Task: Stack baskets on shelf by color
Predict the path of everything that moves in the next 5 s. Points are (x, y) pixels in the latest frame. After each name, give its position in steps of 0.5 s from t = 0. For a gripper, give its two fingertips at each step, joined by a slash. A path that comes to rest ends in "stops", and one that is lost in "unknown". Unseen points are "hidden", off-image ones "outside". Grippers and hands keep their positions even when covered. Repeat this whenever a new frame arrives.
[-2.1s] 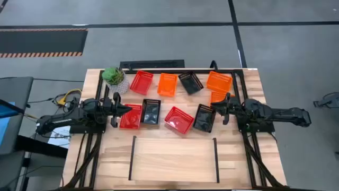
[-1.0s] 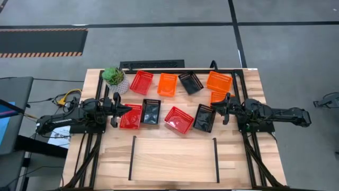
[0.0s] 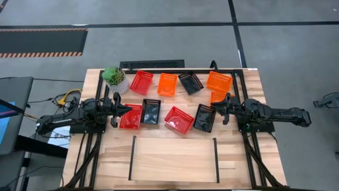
robot's left gripper: (132, 109)/(132, 109) (132, 106)/(132, 106) (131, 100)/(131, 100) (130, 97)/(130, 97) (126, 92)/(126, 92) (118, 82)/(117, 83) (123, 82)/(125, 83) stops
robot's right gripper: (210, 106)/(211, 103) (210, 106)/(211, 103) (210, 105)/(211, 103) (210, 104)/(210, 104) (212, 100)/(212, 100) (221, 81)/(222, 80) (211, 78)/(214, 76) (191, 82)/(196, 77) (184, 92)/(190, 87) (185, 95)/(190, 91) (187, 93)/(187, 92)

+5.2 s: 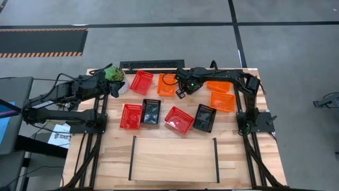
black plastic basket: (191, 83) (187, 75) (184, 65) (189, 94) (195, 123) (200, 152) (202, 157) (202, 158) (203, 160) (203, 158) (202, 154)
robot's right gripper: (187, 92)/(187, 92) (187, 81)/(187, 81) (190, 75)/(190, 75) (205, 112)/(205, 112) (203, 140)/(203, 140) (216, 144)/(216, 144) (217, 148)/(217, 148) (216, 151)/(216, 151) (217, 152)/(217, 152) stops

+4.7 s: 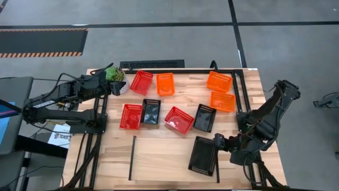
robot's right gripper: (218, 150)/(217, 149) (219, 150)/(216, 149) (216, 150)/(211, 144) (194, 122)/(194, 119) (194, 132)/(194, 131) (194, 139)/(194, 139) (188, 136)/(188, 135) (231, 111)/(230, 108) (233, 103)/(231, 99) (205, 105)/(204, 101) (226, 68)/(228, 66)

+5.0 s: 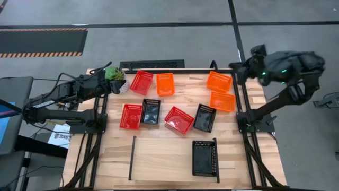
black plastic basket: (204, 118) (204, 118) (204, 118) (204, 118) (204, 119) (204, 114) (204, 102) (201, 112) (204, 136) (206, 150) (205, 158)
robot's right gripper: (226, 68)/(228, 66) (221, 99)/(227, 98) (214, 114)/(221, 116) (212, 115)/(219, 117) (211, 118)/(215, 120) (210, 118)/(210, 118) (211, 101)/(211, 101) (204, 108)/(204, 108) (214, 136)/(214, 136) (213, 148)/(214, 148) (214, 152)/(215, 152)

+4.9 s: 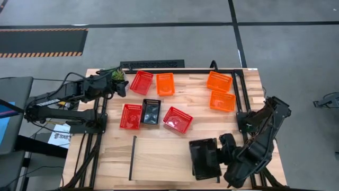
black plastic basket: (204, 158) (204, 158) (204, 158) (203, 158) (202, 159) (199, 159) (196, 159) (191, 161) (186, 162) stops
black plastic basket: (205, 159) (206, 156) (204, 157) (203, 158) (202, 159) (199, 159) (196, 159) (191, 161) (186, 162) stops
robot's left gripper: (125, 80)/(128, 82) (125, 80)/(128, 81) (125, 80)/(129, 81) (126, 80)/(129, 81) (126, 80)/(129, 81) (126, 81)/(129, 82) (127, 83)/(130, 84) (129, 85)/(131, 87) (133, 91)/(134, 92) (132, 92)/(131, 93) (130, 100)/(130, 100)
robot's right gripper: (212, 153)/(213, 153) (213, 151)/(215, 151) (212, 150)/(214, 150) (210, 149)/(214, 149) (211, 150)/(214, 150) (215, 153)/(217, 152) (206, 148)/(207, 148) (190, 147)/(191, 146) (195, 144)/(196, 144) (210, 150)/(210, 150) (213, 154)/(213, 153)

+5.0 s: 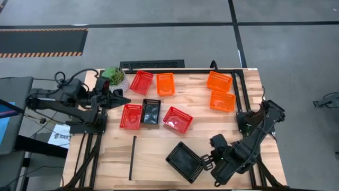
black plastic basket: (186, 162) (184, 163) (182, 163) (182, 163) (172, 163) (163, 162) (154, 161) (149, 162) (145, 163) stops
black plastic basket: (186, 162) (184, 163) (182, 163) (182, 163) (172, 163) (163, 162) (154, 161) (149, 162) (145, 163) stops
robot's left gripper: (130, 100)/(130, 100) (128, 103)/(128, 103) (128, 104)/(128, 104) (128, 105)/(128, 105) (130, 105)/(130, 105) (127, 106)/(127, 106) (122, 105)/(122, 105) (123, 106)/(123, 106) (125, 107)/(125, 107) (123, 106)/(123, 106) (119, 102)/(119, 102)
robot's right gripper: (213, 154)/(213, 153) (209, 156)/(209, 156) (191, 151)/(191, 150) (205, 164)/(205, 164) (184, 168)/(184, 168) (166, 155)/(166, 155) (170, 160)/(170, 160) (166, 169)/(166, 169) (165, 166)/(166, 166) (165, 122)/(166, 122) (156, 102)/(161, 99)

